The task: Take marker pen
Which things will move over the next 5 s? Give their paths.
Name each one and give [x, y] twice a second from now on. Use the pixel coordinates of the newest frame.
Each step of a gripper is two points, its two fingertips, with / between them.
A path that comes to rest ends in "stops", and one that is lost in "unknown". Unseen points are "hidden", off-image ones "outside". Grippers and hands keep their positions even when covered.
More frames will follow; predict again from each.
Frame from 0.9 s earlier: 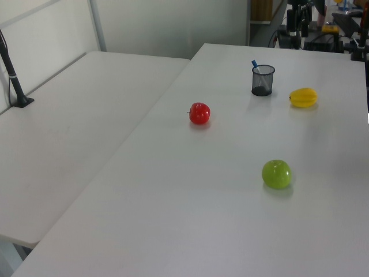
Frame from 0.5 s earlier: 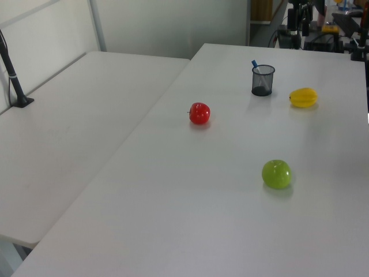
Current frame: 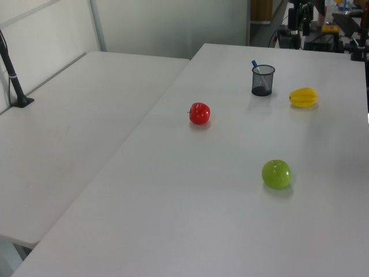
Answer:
blue and white marker pen: [261, 76] [261, 76] [261, 76] [261, 76] [261, 76] [261, 76] [262, 75] [262, 70] [265, 60] [271, 74] [278, 93]
gripper: [305, 36]/[295, 42] [304, 26]/[291, 32] [290, 30]/[275, 35] [279, 41]/[263, 46] [266, 52]/[252, 57] [260, 57]/[251, 60] [256, 59]/[254, 60] [256, 54]/[253, 55] [260, 37]/[257, 37] [265, 49]/[262, 50] [263, 79]/[261, 81]

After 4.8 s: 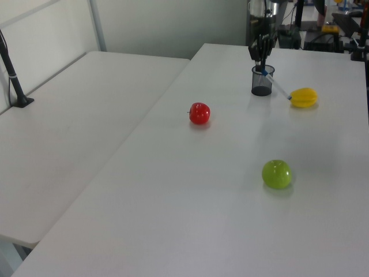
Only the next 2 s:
blue and white marker pen: [276, 84] [282, 113] [286, 136] [285, 142] [285, 140]
gripper: [261, 70]/[259, 72] [264, 105]/[263, 107] [268, 127]/[266, 132] [267, 112]/[262, 126] [281, 57]/[270, 67]

